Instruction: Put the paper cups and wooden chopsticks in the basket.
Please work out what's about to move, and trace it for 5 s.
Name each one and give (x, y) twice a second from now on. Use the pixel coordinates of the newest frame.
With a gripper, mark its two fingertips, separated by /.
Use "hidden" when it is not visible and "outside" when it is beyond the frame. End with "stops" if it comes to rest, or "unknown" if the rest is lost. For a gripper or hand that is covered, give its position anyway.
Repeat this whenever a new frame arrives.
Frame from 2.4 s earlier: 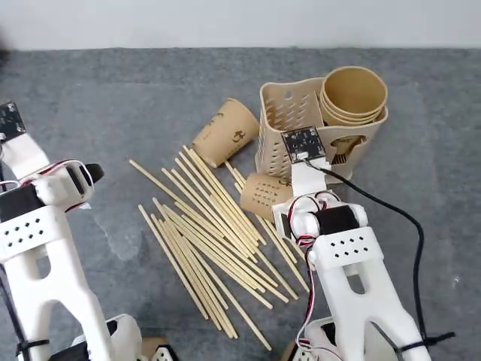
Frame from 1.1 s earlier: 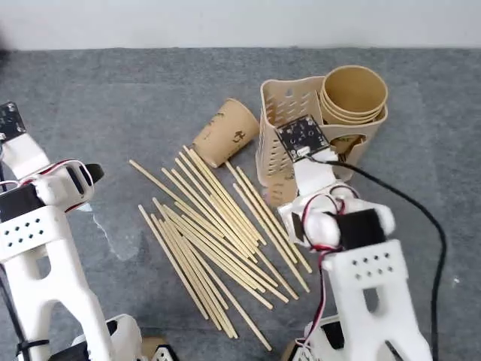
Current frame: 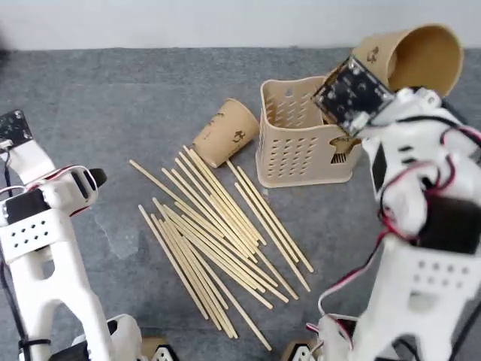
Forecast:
brown paper cup: (406, 62) (376, 73) (358, 89) (354, 96) stops
left gripper: (50, 197)/(106, 176) (50, 197)/(106, 176) (50, 197)/(106, 176) (56, 182)/(113, 165) (102, 136)/(162, 138) (168, 111)/(215, 139) (192, 123)/(232, 151) (192, 131)/(229, 157) (192, 133)/(228, 160) (198, 137)/(230, 164) (196, 137)/(226, 164)
right gripper: (385, 84)/(394, 75) (362, 97)/(392, 80) (359, 118)/(398, 95) (362, 178)/(402, 161) (357, 201)/(397, 200) (334, 218)/(370, 215) (338, 218)/(374, 215) stops

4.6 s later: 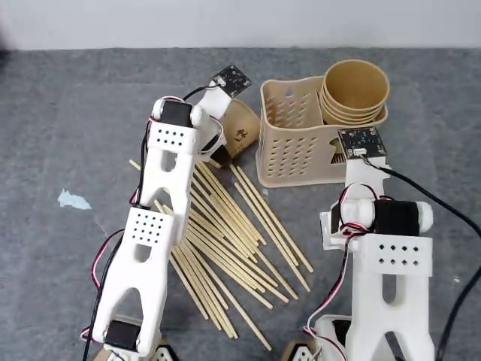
brown paper cup: (230, 132) (225, 129) (187, 52) (191, 11) (247, 17) (263, 54) (234, 120) (197, 162) (181, 179) (182, 188) (182, 190)
left gripper: (200, 138)/(230, 165) (195, 136)/(225, 163) (154, 80)/(194, 95) (155, 42)/(212, 52) (202, 43)/(274, 59) (211, 81)/(285, 107) (186, 143)/(254, 175) (158, 182)/(219, 207) (145, 197)/(202, 219) (146, 204)/(203, 224) (146, 205)/(201, 227)
right gripper: (340, 220)/(376, 217) (340, 220)/(377, 217) (344, 223)/(381, 221) (365, 231)/(405, 234) (385, 227)/(425, 233) (392, 210)/(434, 215) (379, 185)/(423, 184) (342, 174)/(384, 162) (266, 195)/(301, 174) (220, 226)/(245, 192) (199, 228)/(226, 185)

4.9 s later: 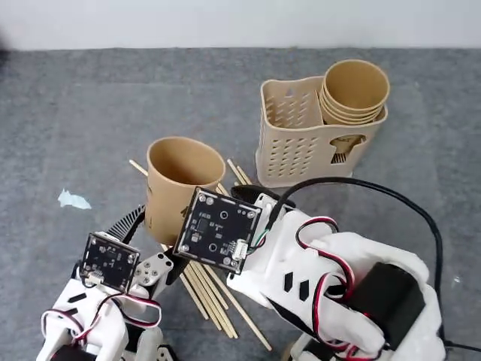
brown paper cup: (182, 190) (182, 190) (182, 193) (215, 165) (248, 137) (297, 100) (345, 85) (382, 74) (378, 83) hidden hidden
left gripper: (146, 205)/(201, 227) (146, 205)/(201, 227) (145, 208)/(201, 229) (133, 204)/(197, 224) (121, 200)/(192, 219) (107, 198)/(185, 212) (100, 199)/(179, 208) (95, 200)/(174, 205) (97, 202)/(174, 205) (99, 208)/(172, 202) (82, 211)/(150, 193)
right gripper: (203, 232)/(231, 190) (185, 215)/(208, 165) (177, 199)/(185, 183) (205, 178)/(213, 163) (233, 157)/(242, 143) (279, 126)/(288, 115) (327, 103)/(336, 92) (365, 85)/(374, 75) (354, 92)/(375, 73) (322, 97)/(376, 55) (258, 159)/(300, 130)

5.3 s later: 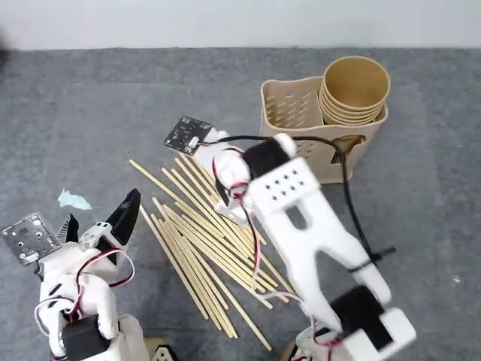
wooden chopstick: hidden (262, 211) (262, 211) (262, 209) (259, 207) (257, 205) (255, 185) (238, 141) hidden hidden (299, 86)
wooden chopstick: hidden hidden hidden hidden (266, 207) (265, 207) (261, 189) (242, 142) hidden hidden (301, 85)
wooden chopstick: (272, 237) (273, 237) (280, 238) (285, 233) (284, 231) (284, 232) (289, 235) hidden hidden (308, 233) (308, 233)
left gripper: (71, 214)/(138, 188) (71, 214)/(138, 188) (71, 214)/(138, 188) (72, 214)/(138, 188) (72, 214)/(138, 189) (71, 210)/(137, 186) (76, 206)/(141, 185) (90, 211)/(153, 193) stops
right gripper: (219, 196)/(254, 174) (234, 199)/(260, 184) (245, 201)/(265, 188) (241, 197)/(253, 189) (233, 195)/(240, 188) (231, 193)/(239, 186) (225, 174)/(233, 167) (200, 128)/(207, 120) (227, 61)/(236, 56) (259, 8)/(269, 6) (291, 5)/(311, 4)

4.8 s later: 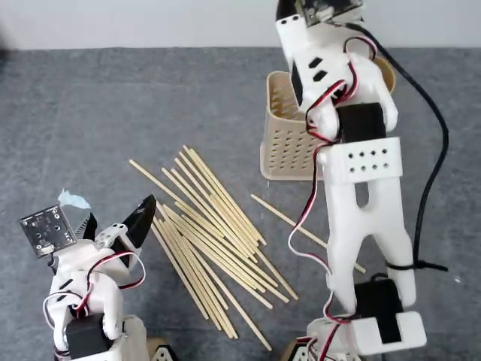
wooden chopstick: (302, 77) (295, 99) (282, 111) stops
wooden chopstick: (304, 76) (297, 98) (284, 111) (285, 107) stops
wooden chopstick: (195, 278) (195, 278) (195, 278) (195, 278) (195, 278) (195, 278) (195, 278) (178, 288) (174, 290) (154, 257) (143, 193)
wooden chopstick: (173, 262) (173, 262) (173, 262) (173, 262) (173, 262) (173, 262) (174, 262) (153, 273) (149, 273) stops
wooden chopstick: (186, 272) (186, 272) (186, 272) (186, 272) (186, 272) (186, 272) (186, 272) (165, 282) (156, 284) stops
left gripper: (91, 212)/(153, 194) (91, 212)/(153, 194) (83, 205)/(137, 188) (77, 200)/(124, 188) (87, 214)/(133, 204) (116, 235)/(161, 230) (135, 244)/(177, 241) (141, 239)/(161, 238) (140, 233)/(153, 232) (143, 202)/(152, 201) (136, 139)/(145, 138)
right gripper: (286, 0)/(296, 0) (298, 12)/(334, 9) (289, 93)/(325, 81) (290, 160)/(323, 149) (301, 188)/(332, 179) (300, 188)/(332, 179) (300, 188)/(331, 179) (300, 188)/(331, 179) (299, 189)/(331, 180) (300, 188)/(331, 179) (301, 184)/(333, 175)

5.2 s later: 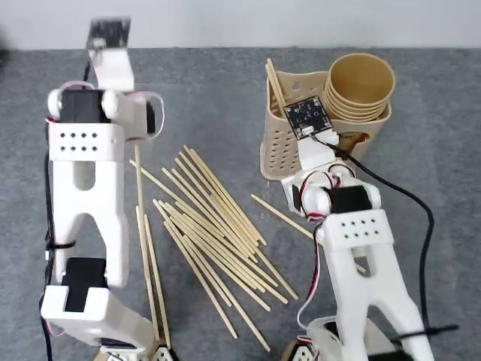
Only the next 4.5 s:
wooden chopstick: (138, 167) (201, 102) (265, 44) (275, 67) (284, 91) (289, 105) stops
left gripper: (133, 114)/(143, 113) (171, 11)/(181, 9) (238, 0)/(247, 0) (190, 20)/(204, 19) (142, 39)/(161, 38) (101, 80)/(122, 78) (84, 138)/(103, 133) (87, 167)/(106, 163) (91, 174)/(110, 171) (94, 179)/(113, 176)
right gripper: (302, 182)/(334, 173) (347, 162)/(383, 161) (362, 164)/(398, 162) (340, 171)/(375, 166) (317, 177)/(352, 170) (296, 194)/(328, 183) (277, 216)/(305, 200) (261, 218)/(288, 202) (259, 220)/(283, 205) (257, 221)/(280, 206)

